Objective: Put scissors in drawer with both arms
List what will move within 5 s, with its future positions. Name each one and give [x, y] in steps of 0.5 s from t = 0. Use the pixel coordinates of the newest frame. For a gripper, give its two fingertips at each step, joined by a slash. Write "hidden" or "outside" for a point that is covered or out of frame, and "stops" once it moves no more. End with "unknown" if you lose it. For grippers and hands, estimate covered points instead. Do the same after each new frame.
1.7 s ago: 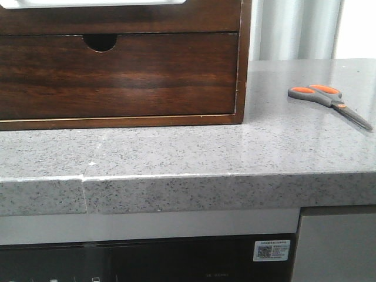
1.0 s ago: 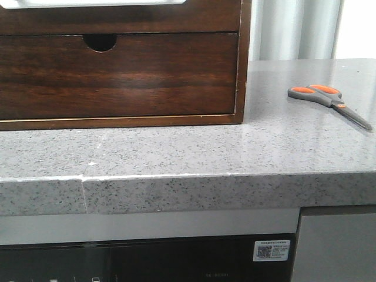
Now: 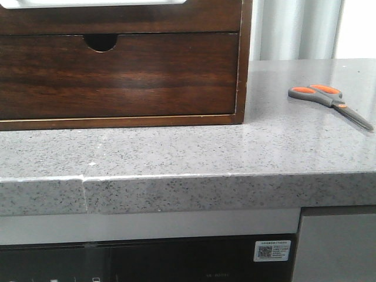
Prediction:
left gripper: outside outside outside outside outside outside outside [54, 19]/[53, 15] [60, 28]/[59, 24] [65, 29]/[64, 26] [61, 4]/[60, 0]

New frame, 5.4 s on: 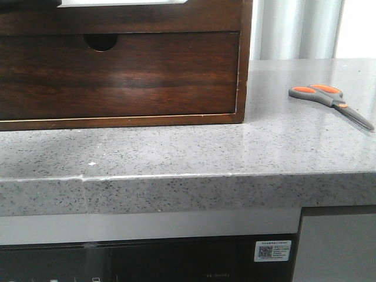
wooden drawer with white handle: [117, 14] [119, 12] [121, 12] [122, 13] [124, 13] [127, 16] [129, 20] stops

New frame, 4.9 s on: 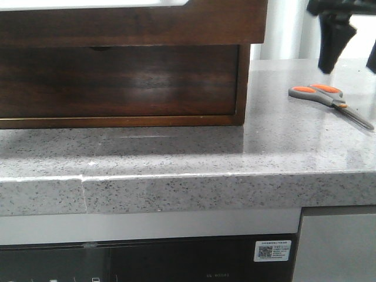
grey and orange scissors: [327, 101] [327, 101] [327, 101] [327, 101] [325, 101] [331, 63] hidden hidden hidden hidden hidden
right gripper: [326, 72]/[372, 70] [316, 84]/[358, 82] [313, 104]/[352, 100] [313, 107]/[351, 105] [322, 107]/[342, 104] [330, 68]/[347, 66] outside outside outside outside outside

